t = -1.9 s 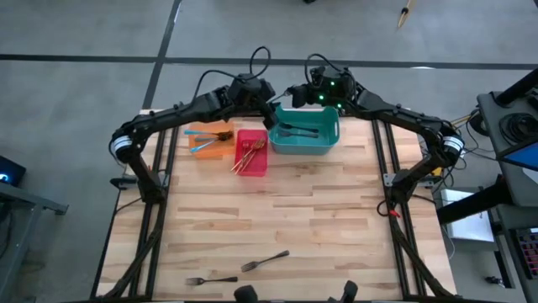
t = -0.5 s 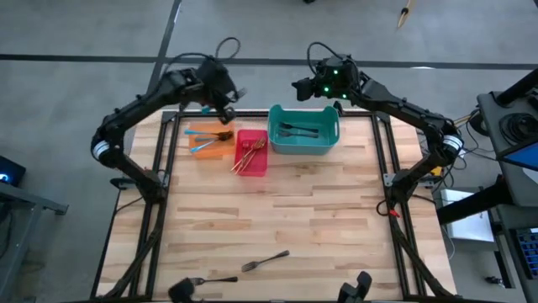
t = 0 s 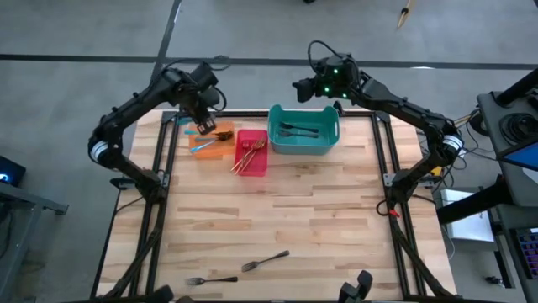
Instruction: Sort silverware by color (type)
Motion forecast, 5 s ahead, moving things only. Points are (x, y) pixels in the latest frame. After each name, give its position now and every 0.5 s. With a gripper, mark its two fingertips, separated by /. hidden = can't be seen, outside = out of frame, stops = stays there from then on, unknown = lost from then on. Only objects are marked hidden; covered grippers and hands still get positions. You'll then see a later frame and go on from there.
blue-handled fork: (199, 119) (207, 135) stops
black fork: (265, 261) (265, 261) (265, 261) (265, 261) (265, 261) (265, 261) (265, 261) (265, 261) (265, 261) (265, 258) (265, 243)
robot's left gripper: (205, 118)/(205, 118) (208, 135)/(208, 135) (212, 136)/(213, 136) (212, 136)/(212, 137) (211, 131)/(212, 131) (235, 142)/(235, 142) (237, 187)/(237, 188) (232, 205)/(232, 206) (232, 206)/(232, 206) (232, 200)/(232, 201) (231, 194)/(231, 195)
robot's right gripper: (293, 84)/(299, 82) (294, 86)/(300, 83) (294, 86)/(300, 83) (294, 86)/(300, 83) (294, 86)/(299, 84) (285, 105)/(288, 104) (268, 167)/(271, 166) (277, 218)/(282, 216) (282, 251)/(280, 243) (275, 261)/(272, 254) (275, 254)/(275, 252)

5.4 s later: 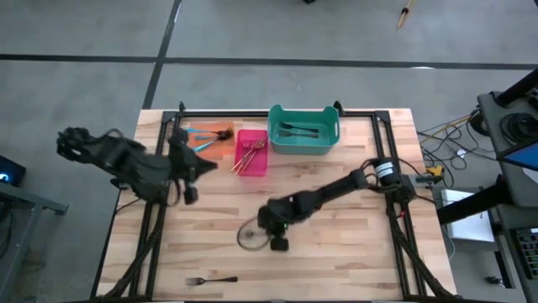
black fork: (266, 231) (256, 220) (256, 220) (256, 220) (256, 220) (256, 220) (256, 220) (256, 220) (252, 212) (251, 201) (255, 200)
robot's left gripper: (218, 166)/(219, 166) (209, 139)/(209, 139) (218, 110)/(218, 110) (225, 117)/(225, 117) (227, 163)/(227, 163) (236, 185)/(236, 185) (235, 177)/(235, 177) (235, 163)/(235, 163) (236, 158)/(236, 158) (225, 144)/(225, 144) (226, 157)/(225, 165)
robot's right gripper: (267, 234)/(267, 234) (252, 181)/(252, 181) (253, 151)/(253, 151) (263, 135)/(263, 135) (272, 162)/(272, 162) (267, 195)/(268, 193) (250, 215)/(250, 207) (251, 222)/(252, 215) (245, 220)/(245, 219) (242, 198)/(242, 198) (249, 193)/(249, 193)

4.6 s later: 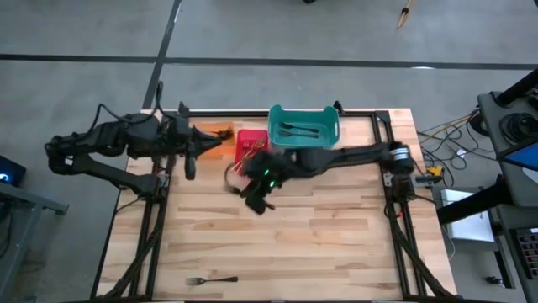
black fork: (251, 198) (256, 200) (250, 194) (246, 190) (242, 186) (241, 178) (248, 144) (257, 128) (262, 122) stops
robot's left gripper: (222, 141)/(222, 141) (229, 167)/(227, 178) (236, 174)/(234, 187) (233, 180)/(233, 184) (228, 184)/(228, 185) (226, 186)/(226, 186) (231, 153)/(231, 153) (254, 132)/(254, 132) (260, 130)/(260, 130) (250, 132)/(250, 132) (254, 133)/(254, 133)
robot's right gripper: (242, 195)/(242, 195) (250, 197)/(250, 197) (245, 189)/(245, 189) (233, 187)/(233, 187) (233, 172)/(233, 171) (238, 151)/(239, 148) (262, 138)/(263, 132) (269, 119)/(271, 113) (270, 117)/(271, 116) (275, 116)/(275, 113) (268, 117)/(268, 112)

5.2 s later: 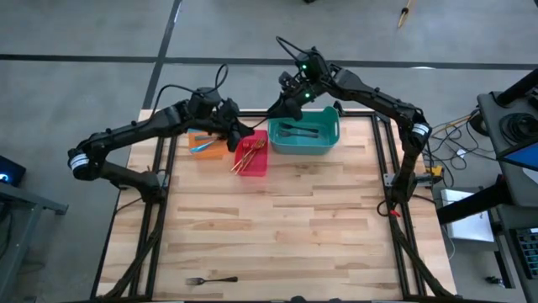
black fork: (261, 123) (261, 123) (272, 115) (283, 108) (292, 102) (295, 105) (298, 108) (301, 111) (299, 118) (297, 126) (298, 130)
robot's left gripper: (254, 132)/(254, 132) (254, 132)/(254, 132) (250, 122)/(252, 125) (239, 114)/(246, 122) (237, 114)/(244, 122) (236, 115)/(243, 123) (236, 115)/(243, 123) (236, 115)/(243, 123) (236, 115)/(243, 123) (237, 116)/(245, 124) (238, 130)/(245, 135)
robot's right gripper: (268, 116)/(268, 113) (268, 115)/(268, 115) (272, 105)/(272, 105) (282, 98)/(282, 98) (297, 99)/(297, 99) (299, 100)/(299, 100) (301, 104)/(301, 104) (305, 107)/(305, 107) (305, 115)/(305, 115) (304, 115)/(306, 115) (303, 110)/(307, 110)

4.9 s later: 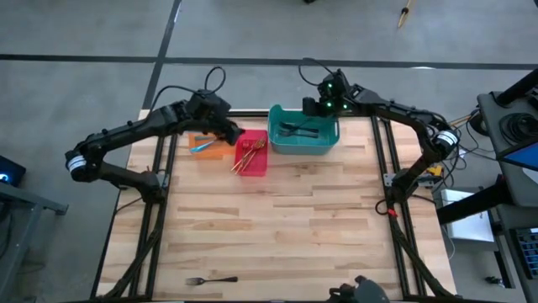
black fork: (296, 128) (307, 136) (307, 136) (307, 136) (307, 136) (307, 136) hidden hidden hidden hidden hidden
robot's left gripper: (236, 123)/(244, 130) (243, 148)/(251, 153) (234, 177)/(240, 187) (222, 205)/(227, 217) (221, 205)/(225, 218) (215, 212)/(218, 225) (215, 223)/(218, 236) (220, 226)/(222, 239) (220, 245)/(220, 259) (214, 277)/(213, 292) (210, 280)/(209, 292)
robot's right gripper: (302, 111)/(306, 112) (303, 109)/(307, 109) (296, 97)/(300, 97) (284, 105)/(288, 104) (283, 116)/(287, 116) (283, 131)/(286, 130) (282, 153)/(285, 151) stops

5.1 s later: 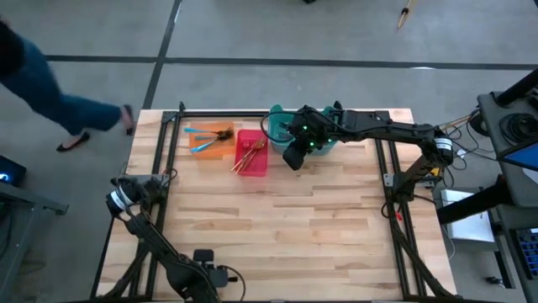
black fork: (212, 280) (216, 271) (214, 251) (228, 193) (244, 172) (250, 156) (254, 141) (257, 135) (258, 133) (261, 124) (272, 108)
robot's left gripper: (209, 280)/(209, 290) (213, 276)/(213, 276) (211, 253)/(211, 253) (225, 193)/(225, 193) (240, 174)/(240, 174) (242, 154)/(242, 154) (248, 132)/(248, 132) (248, 130)/(248, 130) (249, 129)/(249, 130) (244, 105)/(244, 113) (228, 82)/(230, 91)
robot's right gripper: (285, 152)/(288, 149) (289, 153)/(292, 150) (290, 152)/(292, 148) (294, 141)/(296, 138) (289, 156)/(289, 154) (270, 155)/(271, 153) (256, 147)/(258, 145) (254, 136)/(254, 136) (255, 136)/(255, 136) (262, 128)/(262, 128) (274, 111)/(274, 111)

